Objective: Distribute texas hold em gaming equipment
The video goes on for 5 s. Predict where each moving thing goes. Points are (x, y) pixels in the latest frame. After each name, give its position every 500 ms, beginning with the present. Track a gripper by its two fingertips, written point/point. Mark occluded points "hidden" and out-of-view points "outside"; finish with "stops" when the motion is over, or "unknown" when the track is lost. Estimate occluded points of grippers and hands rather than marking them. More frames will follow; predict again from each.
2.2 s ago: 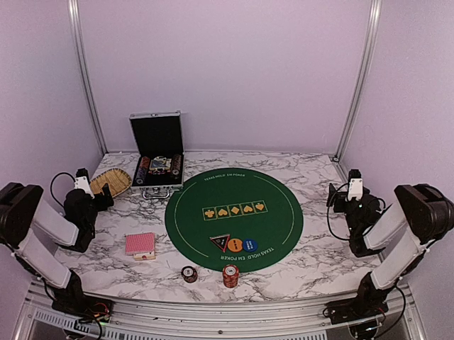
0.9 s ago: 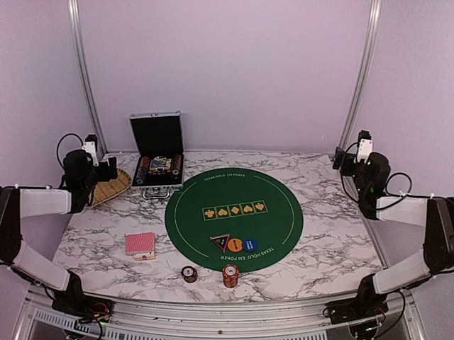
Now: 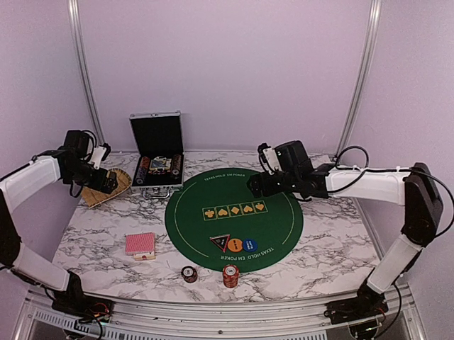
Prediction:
black and red triangular all-in marker: (221, 242) (221, 242) hidden hidden (215, 241) (199, 237) (193, 236) stops
robot's left gripper: (95, 179)/(117, 185) (97, 177)/(118, 184) (99, 176)/(120, 182) (100, 175)/(121, 180) stops
robot's right gripper: (248, 185)/(270, 178) (218, 228)/(236, 216) (213, 241)/(228, 229) (218, 246)/(231, 236) (216, 245)/(225, 239) (199, 238)/(207, 233) (186, 234)/(192, 229) (215, 220)/(230, 209) (232, 243)/(248, 230) (228, 255)/(241, 241) (233, 248)/(242, 239)

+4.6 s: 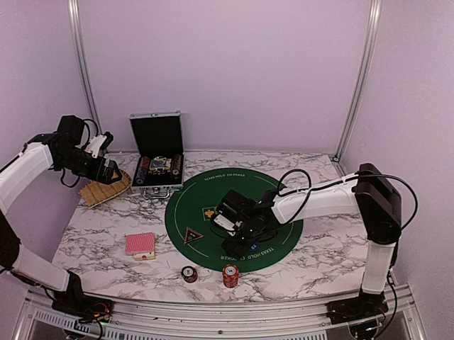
robot's right gripper: (229, 254)/(241, 240) (232, 246)/(240, 237) (229, 237)/(243, 225) (233, 245)/(247, 233) (234, 241)/(243, 234) (232, 235)/(241, 228) (231, 234)/(247, 223) (234, 238)/(246, 230) (236, 233)/(246, 225) (233, 205)/(244, 200) (231, 188)/(241, 184)

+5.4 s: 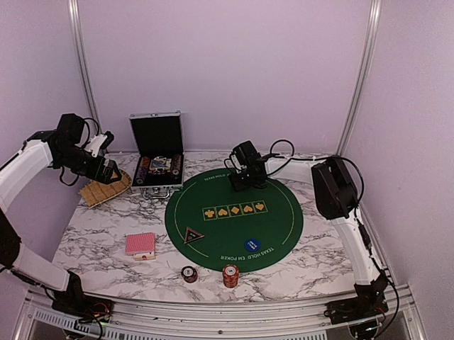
blue small blind button: (253, 245) (253, 245) (253, 245) hidden hidden (265, 243) hidden hidden hidden hidden hidden
robot's right gripper: (233, 186)/(247, 181) (237, 195)/(255, 187) (241, 243)/(256, 232) (244, 247)/(256, 238) (257, 247)/(266, 240) (261, 250)/(273, 241) (236, 239)/(255, 222) (227, 275)/(243, 252) (226, 280)/(238, 260) (225, 281)/(234, 266) (225, 281)/(231, 270)

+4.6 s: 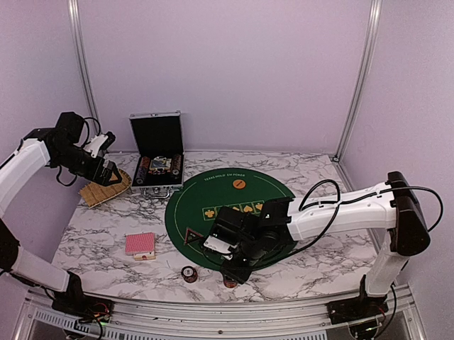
robot's right gripper: (226, 280)/(233, 267) (225, 280)/(231, 270) (217, 269)/(224, 258) (210, 239)/(218, 230) (184, 208)/(192, 202) (182, 216)/(189, 210) (177, 214)/(186, 207) (172, 203)/(187, 192) (206, 246)/(224, 224) (217, 277)/(234, 252) (223, 284)/(236, 262)

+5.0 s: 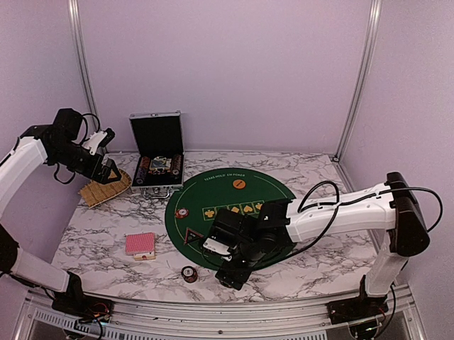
robot's right gripper: (223, 284)/(236, 262) (226, 282)/(233, 269) (226, 279)/(233, 268) (232, 232)/(240, 224) (251, 186)/(260, 183) (252, 189)/(261, 186) (249, 187)/(260, 183) (247, 174)/(265, 168) (217, 245)/(237, 223) (218, 277)/(237, 250) (222, 283)/(237, 261)

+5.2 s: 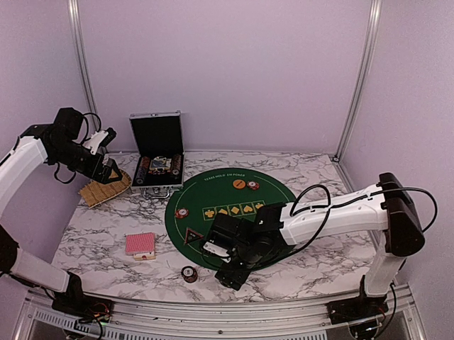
robot's right gripper: (223, 284)/(236, 264) (226, 281)/(234, 269) (226, 281)/(232, 270) (227, 277)/(233, 266) (248, 242)/(257, 234) (282, 237)/(292, 232) (279, 236)/(289, 231) (276, 234)/(294, 226) (211, 236)/(231, 217) (186, 277)/(196, 254) (186, 284)/(193, 265)

